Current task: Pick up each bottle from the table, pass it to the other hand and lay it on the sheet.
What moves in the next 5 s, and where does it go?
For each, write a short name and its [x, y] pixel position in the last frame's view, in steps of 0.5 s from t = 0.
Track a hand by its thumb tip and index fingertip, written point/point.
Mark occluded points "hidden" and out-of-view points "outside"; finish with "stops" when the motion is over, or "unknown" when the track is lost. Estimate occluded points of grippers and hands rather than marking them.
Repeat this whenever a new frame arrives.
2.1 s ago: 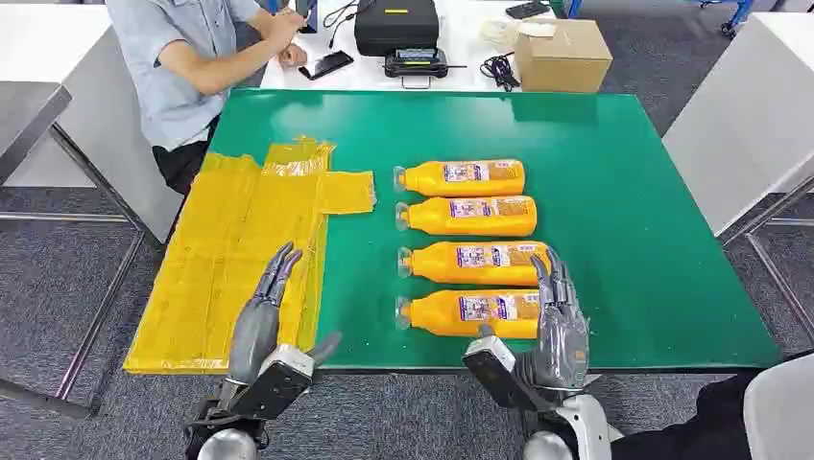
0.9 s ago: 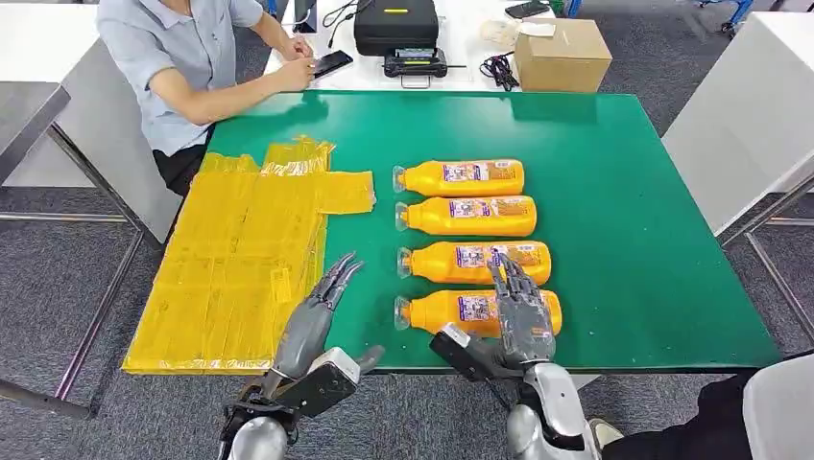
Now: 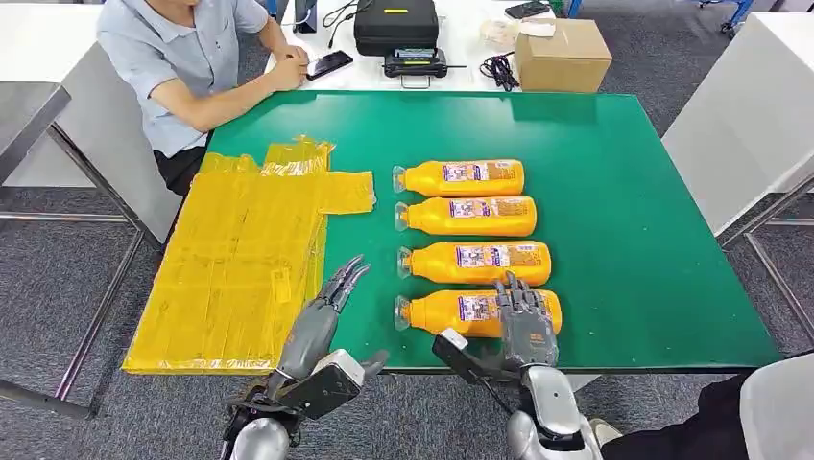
orange detergent bottle: [481, 313] [481, 312] [481, 310] [473, 314] [466, 311] [448, 302] [431, 292] [406, 292] [379, 295] [377, 294] [371, 298]
left robot hand: [387, 355]/[369, 264] [387, 355]/[371, 265] [388, 356]/[373, 266] [388, 356]/[373, 264] [383, 343]/[350, 253] [385, 345]/[353, 268] [387, 348]/[357, 284] [392, 341]/[360, 291] [397, 333]/[362, 295] [393, 323]/[349, 290] [395, 320]/[352, 291]
right robot hand: [463, 338]/[497, 281] [466, 336]/[500, 278] [468, 333]/[502, 273] [473, 339]/[491, 292] [478, 341]/[487, 288] [468, 338]/[476, 286] [457, 335]/[465, 284] [435, 336]/[440, 283] [410, 338]/[412, 282] [405, 338]/[409, 284] [398, 342]/[401, 291]

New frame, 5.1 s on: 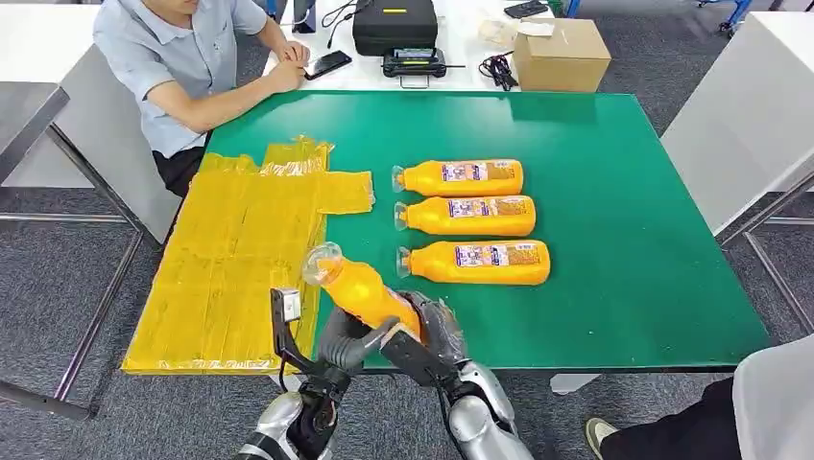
orange detergent bottle: [370, 299] [367, 294] [364, 290] [353, 280] [348, 285] [300, 283] [274, 281] [281, 264] [285, 256] [282, 260] [280, 263]
left robot hand: [396, 319]/[352, 291] [393, 310]/[343, 286] [391, 300]/[334, 281] [384, 289]/[318, 270] [361, 313]/[354, 256] [317, 310]/[327, 252] [296, 306]/[309, 249] [300, 298]/[310, 242] [304, 293]/[311, 239] [308, 297]/[316, 242] [323, 305]/[340, 245]
right robot hand: [397, 343]/[399, 292] [393, 348]/[405, 286] [389, 354]/[411, 280] [395, 355]/[422, 278] [401, 356]/[425, 280] [395, 362]/[416, 285] [393, 365]/[412, 288] [394, 364]/[414, 286] [396, 363]/[417, 285] [400, 362]/[421, 284] [404, 362]/[425, 283]
standing person's hand: outside outside outside outside [811, 137]/[799, 152] [762, 154]/[740, 176] [730, 170]/[703, 195] [721, 181]/[694, 205] outside outside outside

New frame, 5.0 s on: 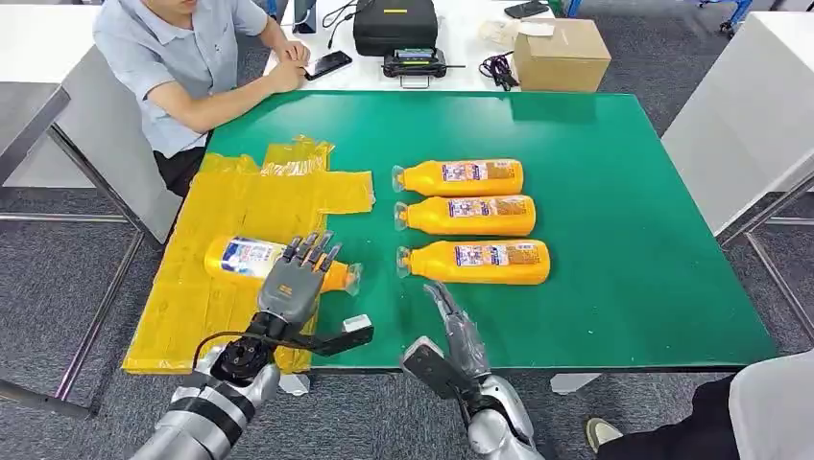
orange detergent bottle: [280, 263] [280, 263] [280, 263] [280, 263] [280, 263] [275, 222] [277, 197] [279, 172] [281, 152] stops
orange detergent bottle: [476, 262] [476, 262] [480, 271] [485, 280] [497, 291] [499, 290] [499, 282] [500, 274] [500, 266] [453, 261] [409, 274]
left robot hand: [323, 305]/[340, 245] [357, 318]/[359, 248] [372, 328]/[345, 252] [387, 338]/[332, 255] [394, 341]/[342, 255] [401, 344]/[347, 258] [407, 348]/[357, 259] [414, 351]/[366, 260] [415, 344]/[363, 257] [401, 327]/[356, 274] [396, 313]/[361, 274]
right robot hand: [404, 362]/[425, 283] [424, 349]/[463, 280] [460, 342]/[497, 273] [496, 335]/[530, 267] [493, 318]/[521, 252] [501, 315]/[516, 252] [510, 314]/[520, 253] [518, 312]/[523, 255] [522, 311]/[524, 257] [470, 313]/[475, 256] [429, 324]/[429, 265]
seated person's right hand: [295, 61]/[307, 69] [295, 60]/[307, 70] [364, 164]/[364, 180] [432, 268]/[422, 290] [435, 272]/[427, 291] [307, 216]/[295, 239] [303, 158]/[300, 175] [300, 101]/[305, 112] [299, 63]/[310, 69] [306, 70]/[317, 75] [307, 70]/[318, 74]
seated person's left hand: [289, 48]/[300, 61] [280, 52]/[290, 62] [224, 106]/[225, 121] [168, 160]/[159, 179] [169, 161]/[161, 182] [169, 163]/[161, 179] [163, 158]/[156, 174] [156, 153]/[150, 169] stops

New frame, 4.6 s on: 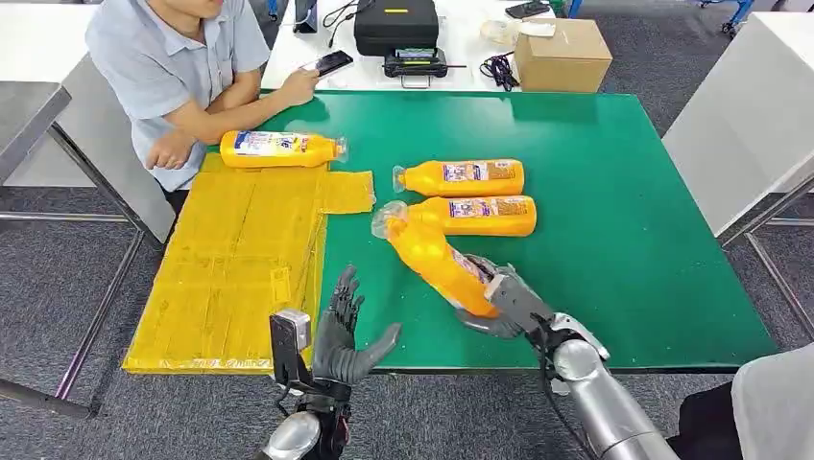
orange detergent bottle: [441, 260] [401, 277] [392, 284] [382, 289] [373, 292] [363, 295] [339, 285] [311, 272] [288, 267] [274, 273] [277, 256]
left robot hand: [398, 325]/[357, 280] [396, 310]/[362, 273] [397, 306]/[359, 272] [394, 304]/[353, 273] [388, 301]/[344, 274] [382, 299]/[336, 275] [359, 296]/[331, 262] [332, 293]/[326, 245] [311, 293]/[319, 238] [300, 298]/[309, 246] [300, 286]/[309, 237]
right robot hand: [458, 314]/[463, 255] [422, 327]/[421, 267] [412, 333]/[412, 275] [404, 343]/[404, 279] [397, 354]/[396, 281] [389, 366]/[388, 283] [388, 367]/[387, 283] [388, 365]/[388, 282] stops
standing person's hand: outside outside outside outside outside outside outside outside [722, 181]/[694, 208] [706, 186]/[678, 212] [694, 204]/[668, 228]

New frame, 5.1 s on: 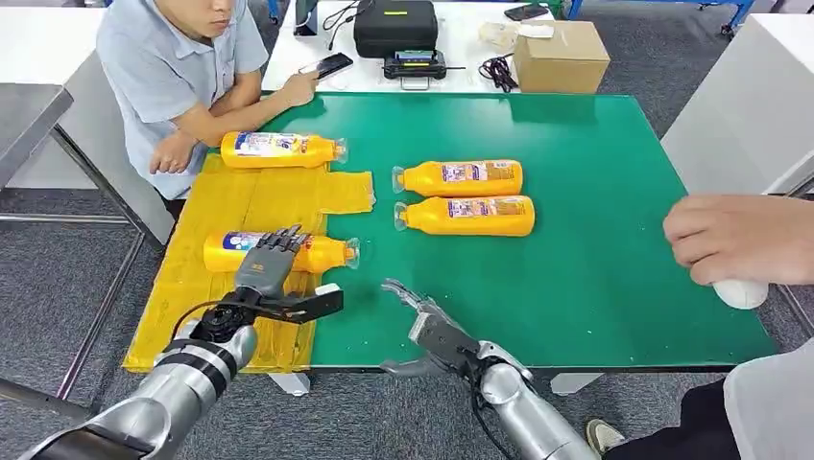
orange detergent bottle: [279, 252] [277, 256] [276, 260] [276, 262] [276, 262] [276, 262] [276, 262] [269, 209] [268, 188] stops
orange detergent bottle: [468, 215] [468, 215] [468, 215] [468, 215] [474, 222] [483, 267] [484, 290] [482, 282] [477, 274] [472, 271] [437, 267]
left robot hand: [300, 283]/[309, 234] [304, 287]/[312, 235] [325, 297]/[335, 238] [356, 323]/[342, 252] [383, 354]/[348, 264] [393, 361]/[353, 262] [399, 360]/[358, 265] [409, 363]/[372, 270] [417, 365]/[381, 272] [413, 358]/[373, 266] [366, 315]/[341, 295]
right robot hand: [382, 365]/[382, 285] [383, 365]/[383, 285] [387, 366]/[391, 287] [409, 346]/[431, 269] [461, 332]/[483, 259] [486, 330]/[505, 265] [495, 319]/[514, 257] [504, 307]/[518, 244] [507, 305]/[513, 252] [503, 309]/[507, 255] [464, 311]/[474, 260]
seated person's right hand: [309, 72]/[320, 76] [309, 72]/[320, 76] [307, 71]/[319, 75] [319, 77]/[326, 88] [389, 165]/[385, 185] [429, 261]/[419, 282] [360, 268]/[351, 295] [306, 203]/[296, 226] [267, 82]/[272, 95] [284, 66]/[294, 75] [292, 71]/[302, 80]
standing person's hand: [692, 208]/[666, 233] [787, 166]/[764, 181] outside outside outside outside outside outside outside outside outside

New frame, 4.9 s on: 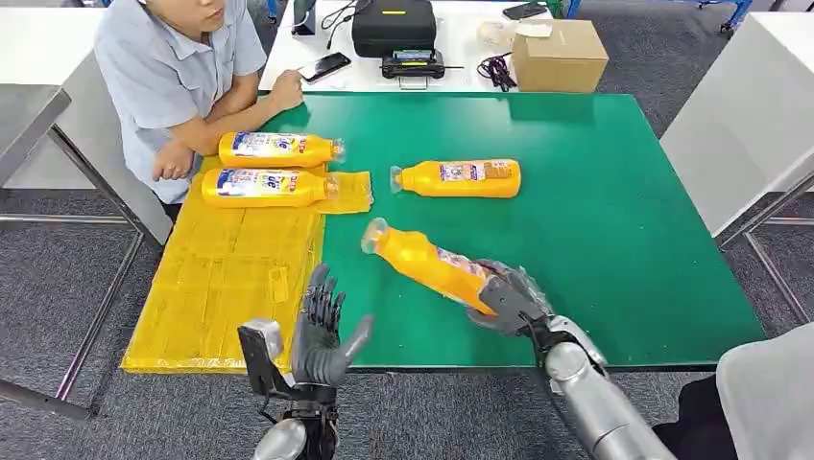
orange detergent bottle: [441, 269] [421, 257] [379, 286] [365, 285] [351, 284] [334, 282] [358, 293] [308, 281] [281, 279] stops
left robot hand: [370, 318]/[342, 294] [350, 304]/[338, 301] [360, 296]/[337, 285] [357, 291]/[331, 282] [354, 286]/[324, 280] [347, 280]/[314, 277] [360, 321]/[371, 266] [323, 310]/[335, 252] [305, 303]/[314, 247] [304, 299]/[311, 243] [307, 295]/[310, 238]
right robot hand: [468, 313]/[478, 262] [448, 302]/[458, 252] [416, 329]/[416, 272] [404, 336]/[404, 271] [392, 343]/[392, 270] [383, 348]/[384, 271] [390, 352]/[392, 272] [389, 348]/[395, 271] [384, 343]/[391, 267] stops
standing person's hand: outside outside outside outside outside outside [811, 194]/[794, 207] [740, 206]/[714, 229] [709, 214]/[681, 241] [753, 203]/[733, 222] [812, 187]/[803, 196]

